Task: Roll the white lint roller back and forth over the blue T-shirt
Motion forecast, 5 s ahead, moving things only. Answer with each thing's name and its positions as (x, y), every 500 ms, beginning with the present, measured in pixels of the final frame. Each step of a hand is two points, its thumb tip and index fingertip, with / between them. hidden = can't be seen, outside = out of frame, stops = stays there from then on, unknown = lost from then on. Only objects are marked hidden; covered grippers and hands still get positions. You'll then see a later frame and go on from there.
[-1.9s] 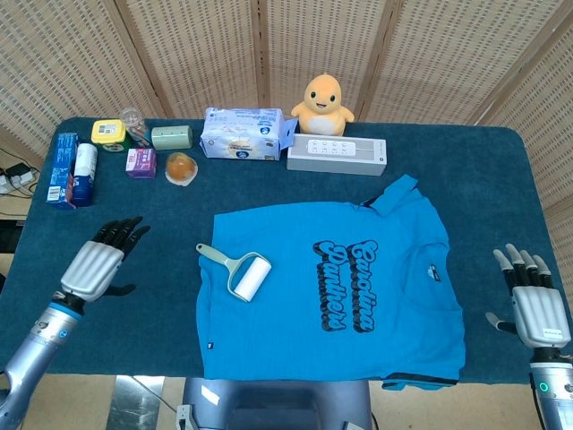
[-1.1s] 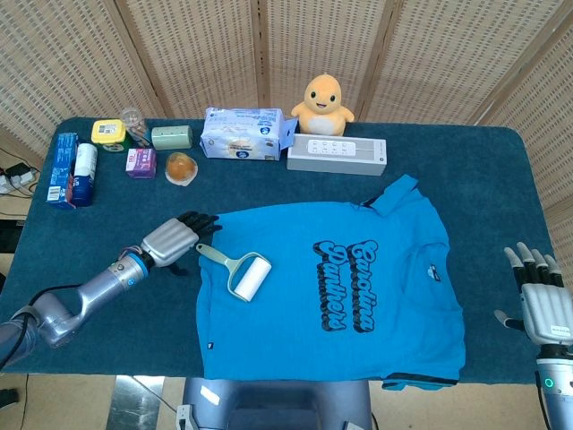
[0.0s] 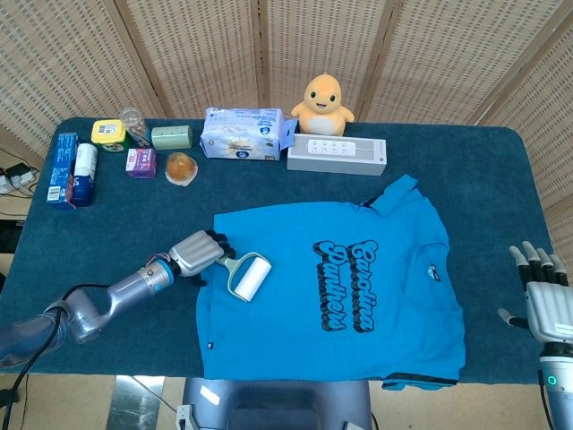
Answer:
white lint roller with green handle: (240, 272) (238, 276) (241, 268) (241, 262) (242, 258) (239, 253) (233, 249) (228, 256) (230, 260) (236, 264) (249, 268)
left robot hand: (206, 284)/(235, 255) (213, 282)/(230, 262) (222, 273)/(232, 256) (222, 270)/(231, 254) (221, 267)/(229, 252) (221, 262)/(227, 248) (217, 258)/(222, 242) (213, 264)/(218, 249) (215, 267)/(218, 252) (222, 271)/(224, 256) (236, 274)/(238, 259)

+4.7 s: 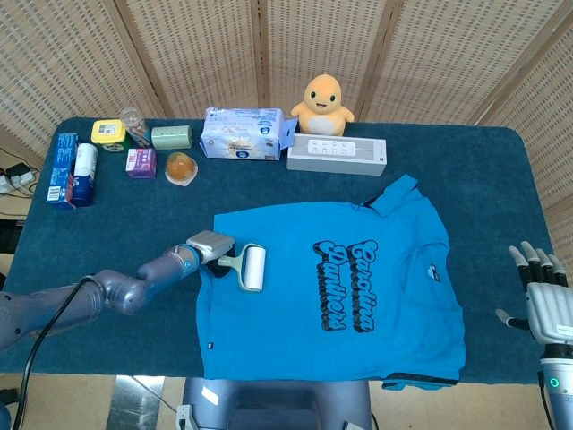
white lint roller with green handle: (240, 266) (255, 270) (269, 273) (286, 278) (290, 280) (266, 276) (237, 271) (213, 266) (226, 268) (257, 277) (269, 281)
left robot hand: (227, 272)/(229, 257) (242, 275)/(244, 261) (255, 280)/(259, 265) (272, 283)/(276, 269) (276, 284)/(279, 270) (252, 279)/(255, 265) (223, 274)/(227, 260) (199, 270)/(203, 255) (212, 271)/(216, 257) (243, 278)/(247, 264) (254, 281)/(259, 267)

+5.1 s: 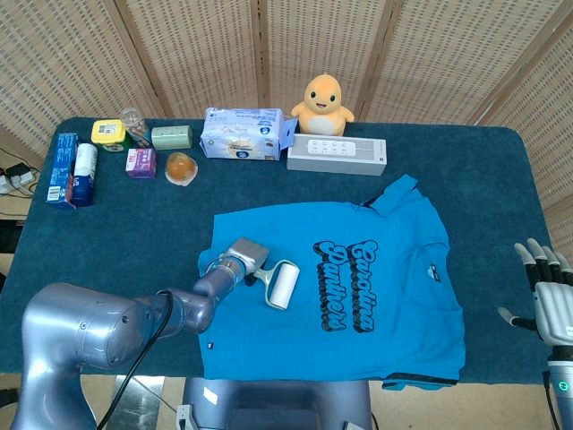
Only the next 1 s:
white lint roller with green handle: (270, 281) (238, 268) (226, 258)
left robot hand: (255, 281)/(261, 268) (222, 269)/(227, 254) (212, 262)/(217, 247)

